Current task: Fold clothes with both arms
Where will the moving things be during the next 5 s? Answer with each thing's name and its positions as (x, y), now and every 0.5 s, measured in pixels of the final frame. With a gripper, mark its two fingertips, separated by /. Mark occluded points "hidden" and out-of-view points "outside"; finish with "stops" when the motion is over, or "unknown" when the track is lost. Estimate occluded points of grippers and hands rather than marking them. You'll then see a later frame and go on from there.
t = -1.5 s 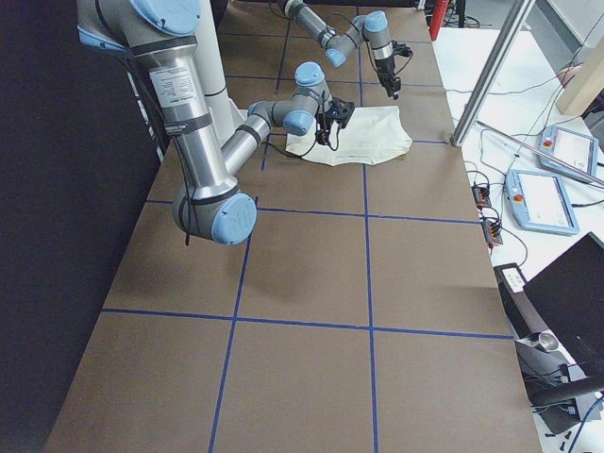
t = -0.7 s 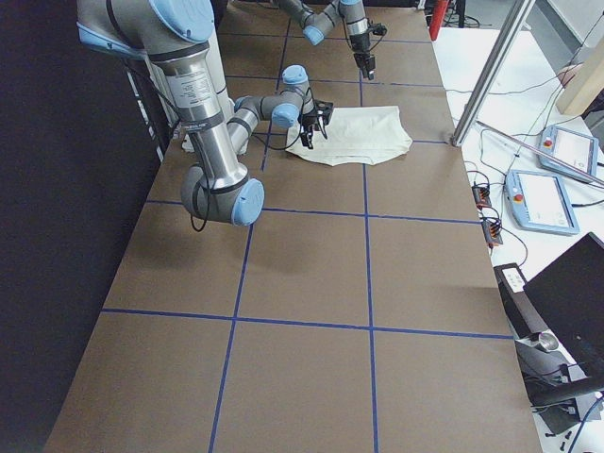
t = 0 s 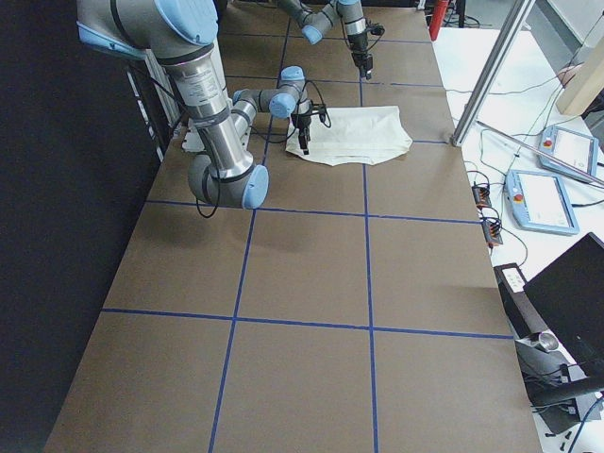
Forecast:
white cloth garment: (351, 135) (351, 135) (351, 135) (351, 135) (351, 135) (351, 135) (351, 135) (351, 135) (344, 137) (335, 140) (328, 142)
robot's left gripper: (364, 78)/(369, 80) (363, 79)/(368, 81) (363, 78)/(368, 80) (363, 78)/(368, 80) (363, 78)/(368, 80) (363, 78)/(368, 80) (363, 78)/(369, 80) (362, 79)/(367, 81) (347, 89)/(353, 90) (305, 99)/(311, 102) (286, 100)/(291, 104)
robot's right gripper: (308, 141)/(307, 154) (311, 151)/(312, 162) (308, 156)/(308, 168) (307, 141)/(300, 153) (305, 145)/(297, 155) (304, 151)/(296, 159) (301, 154)/(296, 159) (298, 153)/(297, 153) (293, 144)/(293, 145) (273, 144)/(273, 145) (268, 147)/(267, 147)

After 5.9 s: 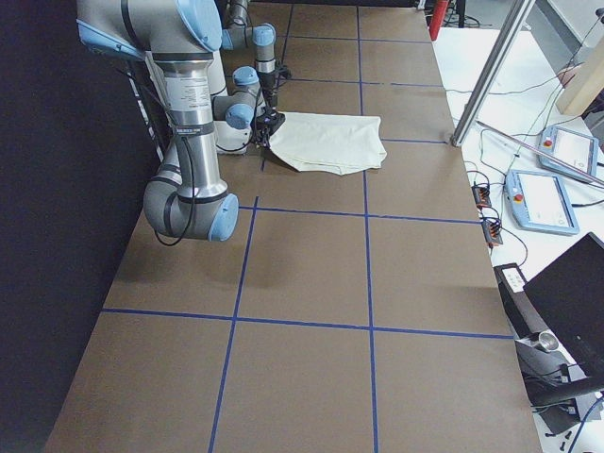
white cloth garment: (328, 142) (328, 142) (325, 141) (319, 140) (313, 138) (315, 138) (326, 141) (335, 144) stops
robot's left gripper: (265, 108)/(272, 114) (267, 109)/(273, 115) (268, 112)/(271, 114) (270, 109)/(270, 109) (256, 95)/(256, 96) (287, 85)/(287, 85) (327, 90)/(327, 90) (348, 97)/(348, 97) (360, 101)/(360, 102) (361, 102)/(361, 102) (354, 98)/(354, 99)
robot's right gripper: (268, 148)/(267, 148) (267, 149)/(267, 150) (267, 149)/(267, 149) (267, 149)/(266, 149) (257, 142)/(257, 142) (277, 136)/(277, 136) (322, 146)/(322, 146) (346, 156)/(346, 156) (354, 159)/(354, 159) stops

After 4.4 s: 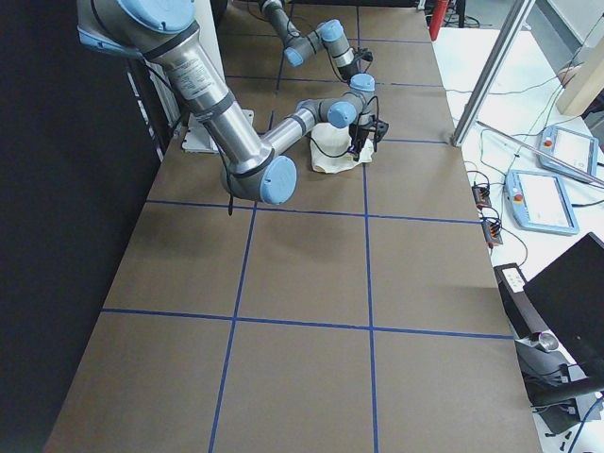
robot's left gripper: (363, 103)/(363, 103) (354, 99)/(354, 99) (355, 97)/(356, 98) (351, 101)/(352, 102) (342, 113)/(342, 113) (332, 117)/(332, 117) (327, 117)/(327, 117) (306, 119)/(306, 119) (289, 112)/(289, 112) (305, 115)/(306, 115) (314, 123)/(314, 123)
robot's right gripper: (356, 160)/(356, 160) (356, 160)/(356, 160) (356, 160)/(356, 160) (357, 160)/(357, 160) (357, 158)/(357, 158) (358, 157)/(357, 157) (358, 156)/(357, 156) (358, 156)/(357, 156) (360, 156)/(359, 157) (379, 145)/(372, 157) (384, 148)/(374, 165)

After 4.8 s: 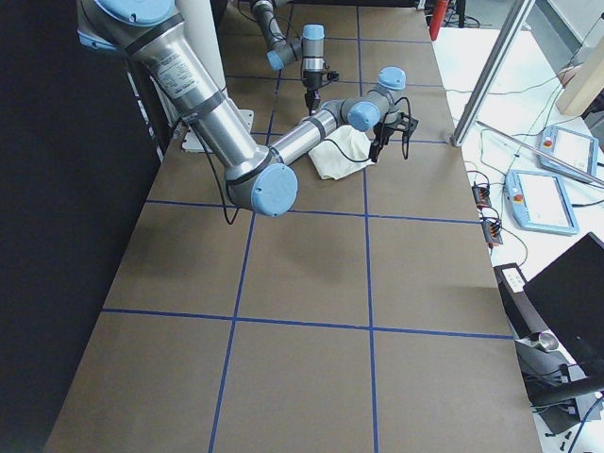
robot's left gripper: (313, 120)/(313, 121) (307, 123)/(307, 123) (298, 117)/(298, 117) (312, 92)/(312, 92) (320, 101)/(320, 101) (324, 110)/(328, 111) (326, 113)/(331, 114) (327, 117)/(332, 117) (329, 117)/(331, 118) (328, 109)/(328, 109) (330, 106)/(330, 106)
robot's right gripper: (384, 146)/(374, 162) (383, 148)/(374, 165) (383, 149)/(373, 166) (384, 163)/(375, 182) (381, 171)/(373, 191) (381, 171)/(373, 191) (379, 170)/(371, 190) stops

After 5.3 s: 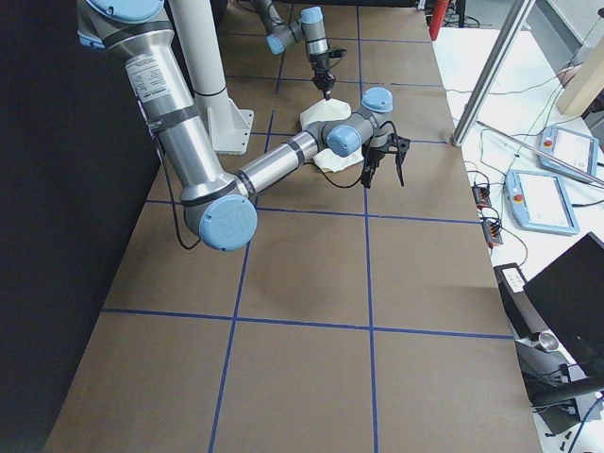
robot's left gripper: (327, 100)/(327, 100) (318, 105)/(319, 105) (318, 99)/(325, 100) (313, 102)/(321, 104) (312, 114)/(312, 114) (307, 117)/(307, 117) (296, 115)/(296, 115) (297, 95)/(297, 95) (328, 59)/(328, 59) (350, 16)/(350, 16) outside/(353, 3)
robot's right gripper: (375, 167)/(367, 186) (374, 166)/(367, 185) (374, 164)/(367, 183) (374, 163)/(366, 182) (373, 163)/(366, 182) (373, 162)/(366, 181) (372, 163)/(365, 182) (367, 167)/(359, 187) (351, 196)/(346, 219) (349, 238)/(350, 265) (349, 269)/(353, 299)

